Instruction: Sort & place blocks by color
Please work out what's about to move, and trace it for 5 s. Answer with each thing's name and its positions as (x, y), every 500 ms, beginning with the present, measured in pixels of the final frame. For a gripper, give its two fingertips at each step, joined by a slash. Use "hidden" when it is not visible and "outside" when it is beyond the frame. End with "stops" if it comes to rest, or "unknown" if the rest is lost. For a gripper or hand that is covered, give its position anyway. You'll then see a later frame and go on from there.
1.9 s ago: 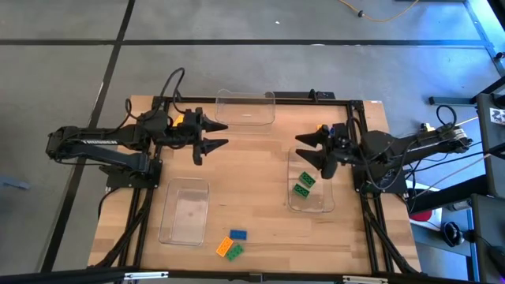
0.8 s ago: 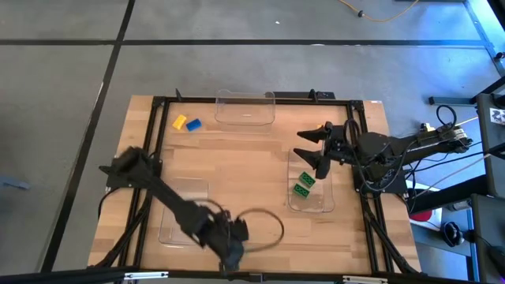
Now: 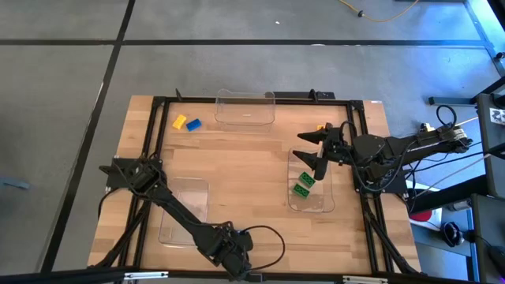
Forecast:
green toy brick: hidden hidden hidden hidden hidden hidden (252, 142) (259, 143) (269, 144) (272, 146) (273, 147)
robot's left gripper: (237, 244)/(241, 258) (238, 244)/(241, 258) (239, 242)/(242, 256) (237, 243)/(240, 257) (237, 244)/(238, 251) (252, 201)/(253, 209) (259, 144)/(259, 151) (261, 136)/(260, 143) (277, 138)/(277, 144) (277, 143)/(276, 150) (277, 144)/(276, 151)
robot's right gripper: (293, 152)/(297, 136) (294, 145)/(301, 130) (294, 145)/(301, 130) (294, 145)/(301, 130) (294, 145)/(301, 131) (293, 149)/(299, 134) (293, 163)/(294, 145) (284, 160)/(287, 145) (269, 160)/(270, 145) (266, 157)/(267, 143) (263, 158)/(263, 147)

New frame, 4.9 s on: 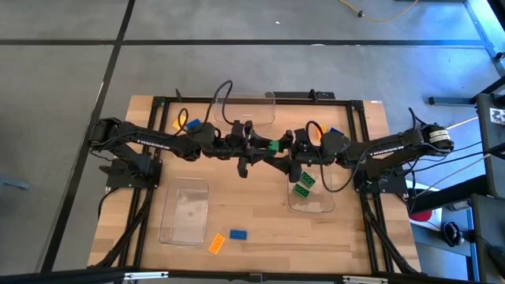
green toy brick: (273, 148) (278, 146) (301, 148) (319, 143) (316, 166) (312, 183) stops
robot's left gripper: (277, 144)/(276, 151) (277, 142)/(276, 150) (253, 128)/(253, 139) (226, 121)/(226, 132) (226, 121)/(226, 133) (226, 120)/(226, 132) (225, 119)/(226, 130) (225, 119)/(226, 130) (225, 119)/(226, 131) (225, 119)/(226, 130) (189, 102)/(198, 108)
robot's right gripper: (263, 159)/(263, 146) (264, 157)/(263, 151) (295, 156)/(295, 150) (314, 149)/(314, 143) (307, 172)/(308, 167) (315, 194)/(317, 188) (311, 197)/(315, 184) (312, 194)/(317, 179) (296, 159)/(295, 138) stops

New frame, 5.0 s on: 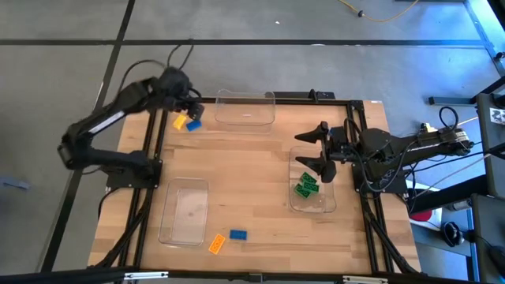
blue toy brick: (193, 125) (193, 125) (193, 125) (193, 125) (193, 125) (194, 124) (195, 123) (198, 114) (222, 132) (229, 140) (260, 164)
robot's left gripper: (189, 102)/(198, 108) (188, 119)/(195, 126) (191, 122)/(197, 129) (192, 120)/(197, 128) (186, 126)/(192, 134) (189, 125)/(194, 133) (190, 125)/(193, 130) (195, 120)/(199, 124) (225, 135)/(227, 141) (233, 143)/(235, 150) (263, 166)/(264, 173)
robot's right gripper: (296, 158)/(295, 137) (296, 156)/(295, 139) (296, 152)/(296, 135) (296, 152)/(295, 136) (296, 152)/(295, 136) (296, 152)/(295, 136) (296, 152)/(295, 136) (296, 152)/(295, 136) (296, 154)/(295, 137) (294, 156)/(294, 138) (267, 176)/(266, 157)

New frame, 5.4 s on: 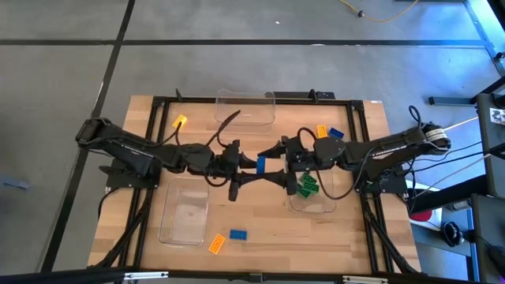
blue toy brick: (260, 166) (261, 165) (263, 163) (267, 159) (269, 154) (263, 131) (255, 109) (256, 110) (256, 112) hidden (252, 121)
robot's left gripper: (264, 168)/(264, 175) (265, 165)/(265, 173) (265, 166)/(265, 173) (258, 159)/(259, 169) (228, 132)/(230, 142) (204, 120)/(206, 128) (204, 120)/(207, 128) (204, 121)/(207, 129) stops
robot's right gripper: (259, 175)/(258, 156) (256, 171)/(255, 159) (255, 168)/(255, 161) (257, 167)/(257, 159) (263, 159)/(264, 151) (259, 132)/(262, 126) (250, 108)/(255, 104) (252, 113)/(258, 110) (253, 111)/(259, 108) (252, 111)/(260, 108) (255, 109)/(265, 101)

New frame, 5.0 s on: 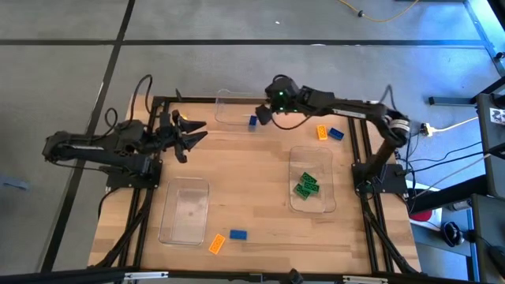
blue toy brick: (336, 134) (336, 134) (336, 134) (336, 134) (337, 134) (338, 134) (333, 130) (308, 114) (285, 126) (268, 134) (263, 137)
robot's left gripper: (207, 124)/(208, 132) (227, 112)/(229, 120) (232, 100)/(235, 108) (232, 102)/(235, 110) (233, 103)/(235, 111) (233, 103)/(236, 111) (227, 97)/(229, 106) (227, 108)/(226, 117) (230, 118)/(227, 128) (251, 127)/(251, 136) (263, 130)/(263, 140)
robot's right gripper: (256, 109)/(266, 101) (278, 124)/(285, 113) (304, 126)/(315, 120) (327, 137)/(339, 132) (334, 140)/(345, 133) (333, 141)/(341, 133) (337, 136)/(342, 132) (302, 115)/(305, 112) (280, 134)/(281, 128) (260, 145)/(261, 138) (259, 142)/(260, 135)

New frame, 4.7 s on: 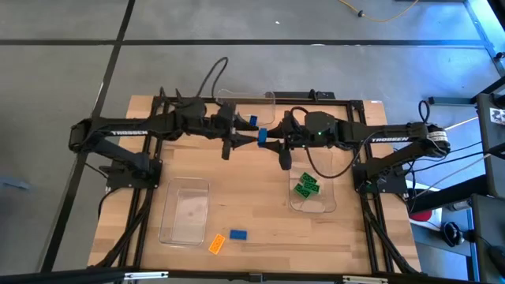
blue toy brick: (262, 137) (262, 137) (259, 140) (257, 138) (239, 124) (233, 120) (232, 120) (231, 119) (237, 110) (240, 114) (242, 117)
robot's left gripper: (259, 130)/(258, 139) (263, 132)/(263, 142) (266, 136)/(265, 146) (263, 136)/(263, 144) (245, 117)/(246, 123) (235, 112)/(236, 119) (236, 113)/(237, 119) (236, 111)/(237, 117) (242, 101)/(246, 105) (243, 109)/(248, 111) (242, 110)/(249, 113)
robot's right gripper: (259, 143)/(260, 136) (258, 145)/(258, 137) (253, 150)/(253, 142) (252, 146)/(253, 139) (258, 146)/(262, 129) (286, 138)/(295, 120) (288, 137)/(297, 119) (288, 134)/(298, 118) (293, 127)/(307, 115) (293, 126)/(309, 118) (289, 129)/(305, 120)

